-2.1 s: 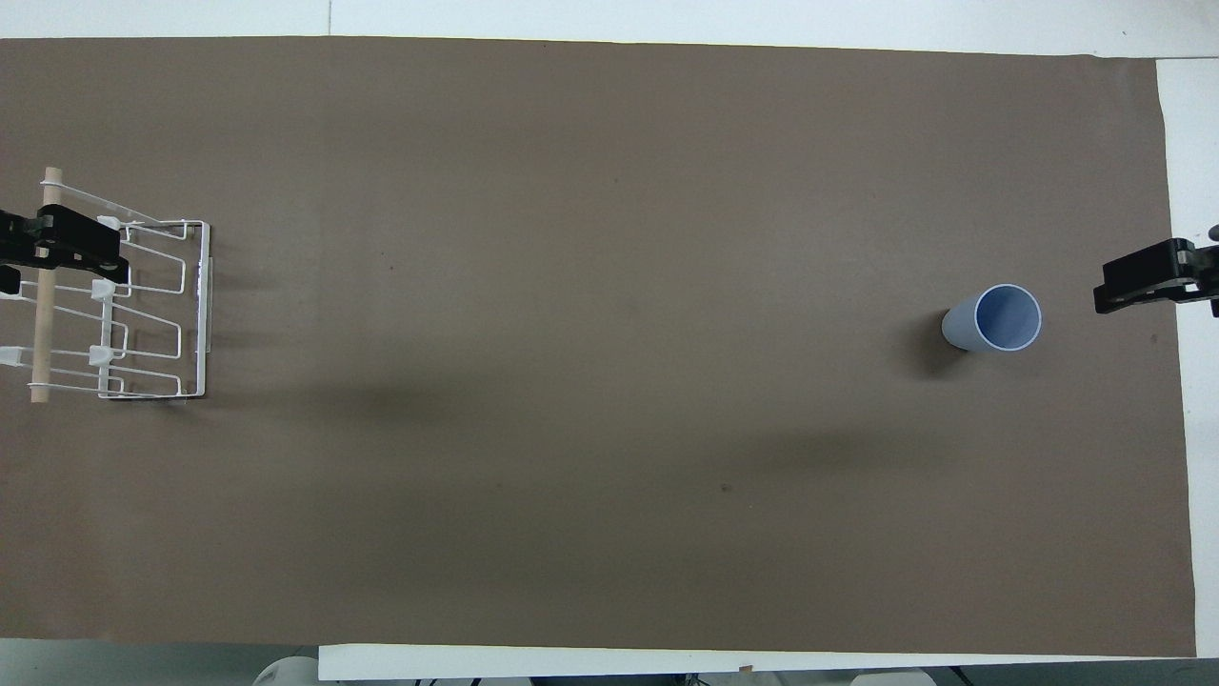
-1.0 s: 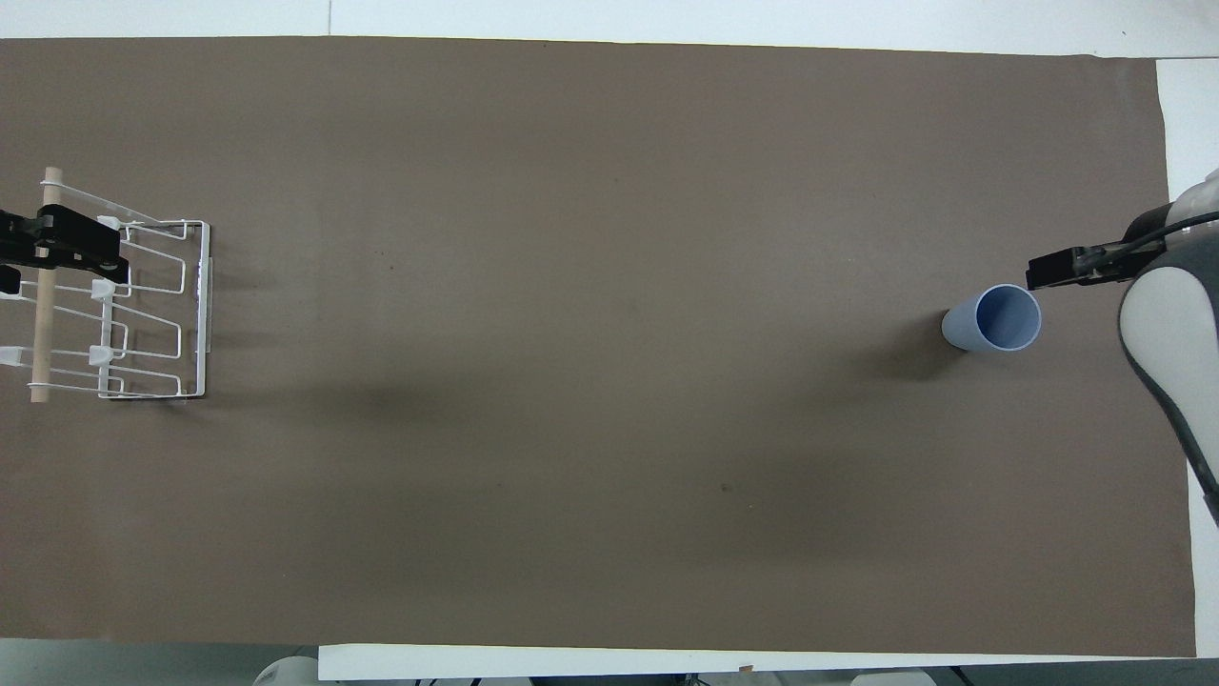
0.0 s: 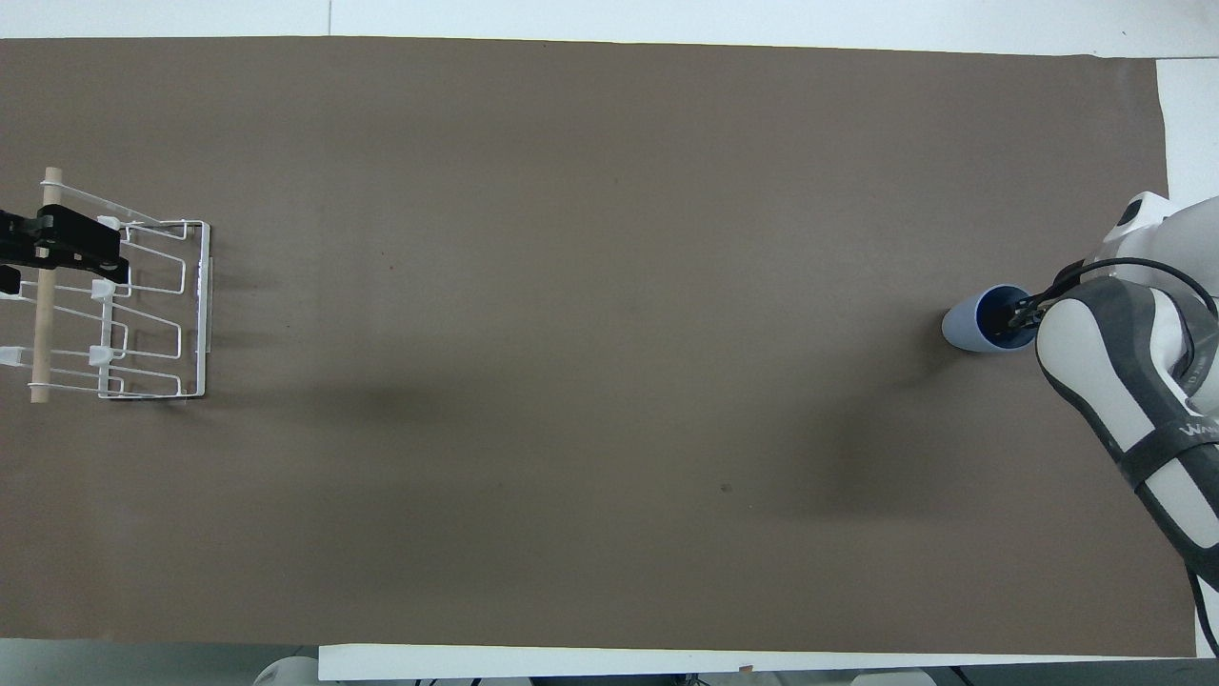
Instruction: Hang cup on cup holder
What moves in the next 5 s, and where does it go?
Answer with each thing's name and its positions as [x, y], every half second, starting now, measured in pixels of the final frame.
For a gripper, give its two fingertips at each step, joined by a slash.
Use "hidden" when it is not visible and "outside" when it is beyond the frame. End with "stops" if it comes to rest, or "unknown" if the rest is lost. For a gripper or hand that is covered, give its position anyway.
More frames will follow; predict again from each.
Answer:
blue plastic cup: [992, 318] [997, 316] [879, 306] [683, 302] [522, 326] [471, 337] [475, 331] [476, 328] [476, 326] [432, 317] [254, 310]
robot's left gripper: [113, 271]/[11, 282] [115, 274]/[12, 287] [200, 264]/[118, 322] [364, 264]/[316, 361] [389, 233]/[374, 343] [405, 234]/[393, 342] [432, 270]/[422, 369] [443, 277]/[433, 370] [460, 291]/[452, 363] [417, 277]/[413, 348] [226, 268]/[211, 333]
robot's right gripper: [1047, 310]/[989, 324] [1016, 316]/[1011, 318] [935, 295]/[932, 296] [692, 312]/[690, 311] [538, 340]/[535, 339] [498, 351]/[495, 350] [500, 348]/[498, 346] [503, 342]/[500, 341] [504, 343]/[501, 342] [530, 335]/[505, 321] [761, 251]/[726, 213]

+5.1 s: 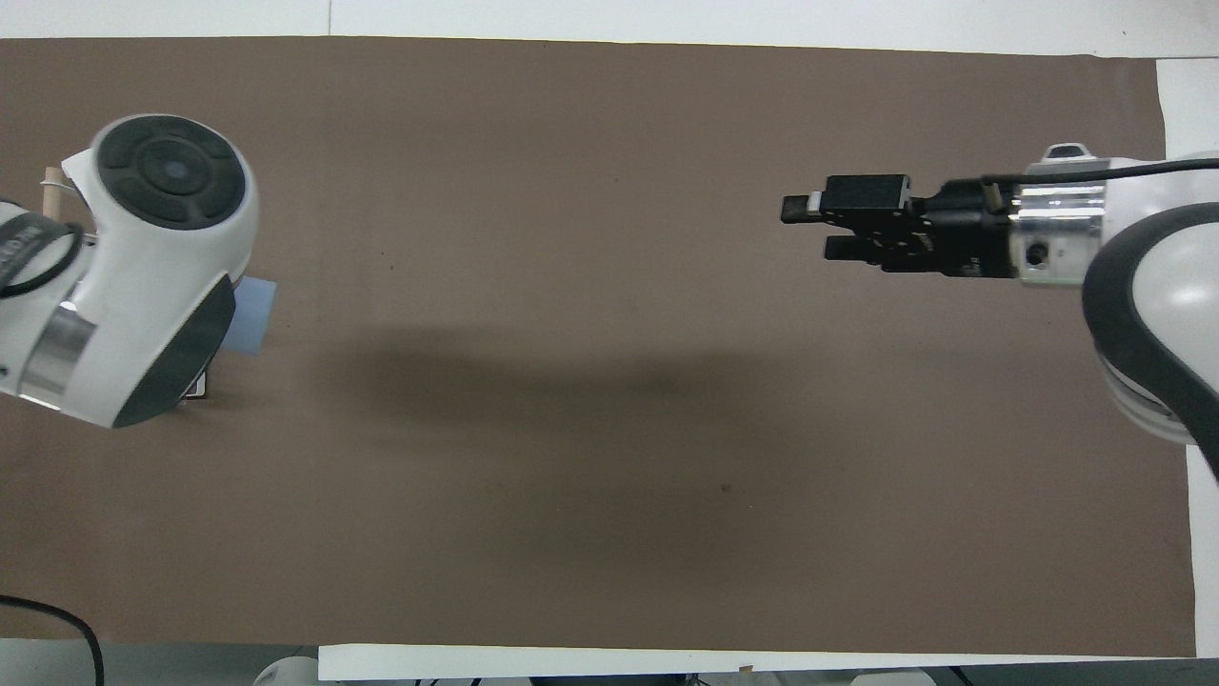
blue plastic cup: [217, 309] hidden [45, 187] [62, 189] [94, 204] [128, 219] [139, 231] stops
robot's left gripper: [185, 268]/[167, 332] [42, 219]/[20, 285] [22, 146]/[6, 216] [46, 156]/[34, 222] [62, 165]/[53, 228] [108, 183]/[105, 243] [104, 158]/[110, 239] [97, 202]/[77, 276] [68, 244]/[4, 306] [82, 287]/outside [65, 314]/outside
robot's right gripper: [823, 249]/[783, 215] [1064, 269]/[982, 267] outside/[1123, 319] [1191, 312]/[1079, 322] [1174, 317]/[1065, 328] [1171, 318]/[1063, 329] [1174, 318]/[1065, 328] [1195, 320]/[1086, 327] stops

